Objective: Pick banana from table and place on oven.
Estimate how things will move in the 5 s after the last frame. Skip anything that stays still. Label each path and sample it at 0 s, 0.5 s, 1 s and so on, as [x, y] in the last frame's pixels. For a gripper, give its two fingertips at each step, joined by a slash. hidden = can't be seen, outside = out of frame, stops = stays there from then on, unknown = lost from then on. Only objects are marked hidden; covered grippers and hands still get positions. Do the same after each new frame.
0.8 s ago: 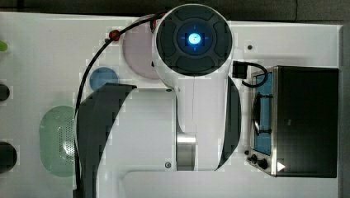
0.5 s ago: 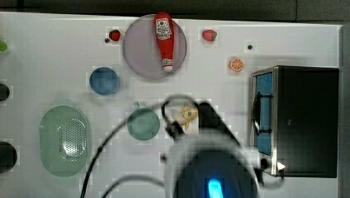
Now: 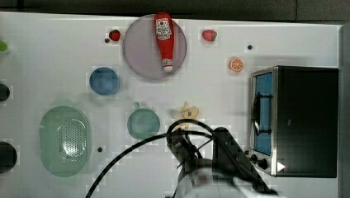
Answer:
peeled yellow toy banana: [186, 116] [186, 116] [186, 116] [186, 116] [187, 116] [187, 118] [205, 111] [235, 98] [266, 85] [297, 113] [297, 120]
gripper: [209, 175]/[184, 139] [202, 135]/[184, 109] [197, 131]/[183, 110] [200, 129]/[188, 110] [197, 127]/[189, 114] [193, 121]/[188, 113] [192, 119]/[185, 108] [204, 103]/[195, 89] [267, 111]/[259, 99] [326, 126]/[318, 116] [327, 125]/[317, 113]

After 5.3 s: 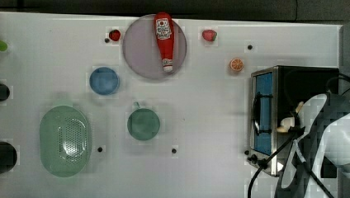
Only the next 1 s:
gripper: [325, 130]/[312, 114] [327, 136]/[305, 114] [298, 127]/[271, 101]

